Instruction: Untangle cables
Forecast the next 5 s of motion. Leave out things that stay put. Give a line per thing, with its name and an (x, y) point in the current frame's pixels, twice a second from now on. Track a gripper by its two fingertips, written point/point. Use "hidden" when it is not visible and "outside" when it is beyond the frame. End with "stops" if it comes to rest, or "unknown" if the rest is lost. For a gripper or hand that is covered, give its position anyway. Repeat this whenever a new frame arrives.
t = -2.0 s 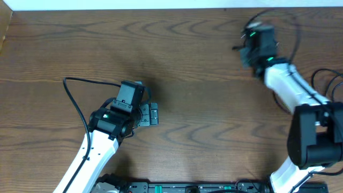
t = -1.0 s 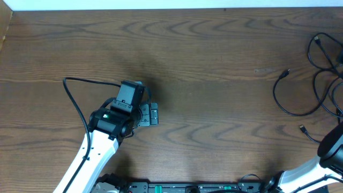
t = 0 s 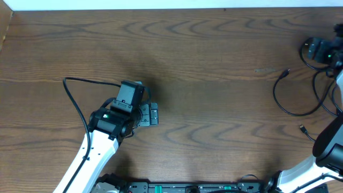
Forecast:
robot's right gripper: (309, 44)/(336, 50) (255, 56)/(276, 57) (233, 78)/(253, 79) (233, 78)/(253, 79) (233, 75)/(254, 76) (242, 73)/(267, 77) (249, 72)/(273, 79) (247, 86)/(271, 90) (250, 95)/(273, 97) (251, 95)/(275, 98) (252, 97)/(277, 100)

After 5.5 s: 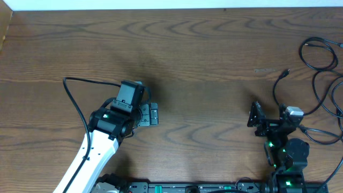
robot's right gripper: (254, 103)/(279, 105) (256, 106)/(281, 108) (257, 107)/(283, 108) (251, 110)/(281, 106) (251, 110)/(281, 105) (254, 109)/(284, 107) stops

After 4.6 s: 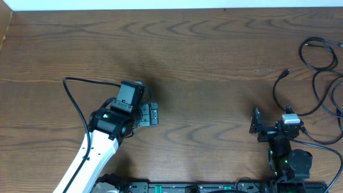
robot's left gripper: (128, 110)/(155, 110) (129, 107)/(156, 106) (127, 106)/(153, 106) (123, 108)/(147, 109) (116, 104)/(141, 105) (105, 106)/(133, 108) (107, 106)/(135, 109) (102, 106)/(131, 109) stops

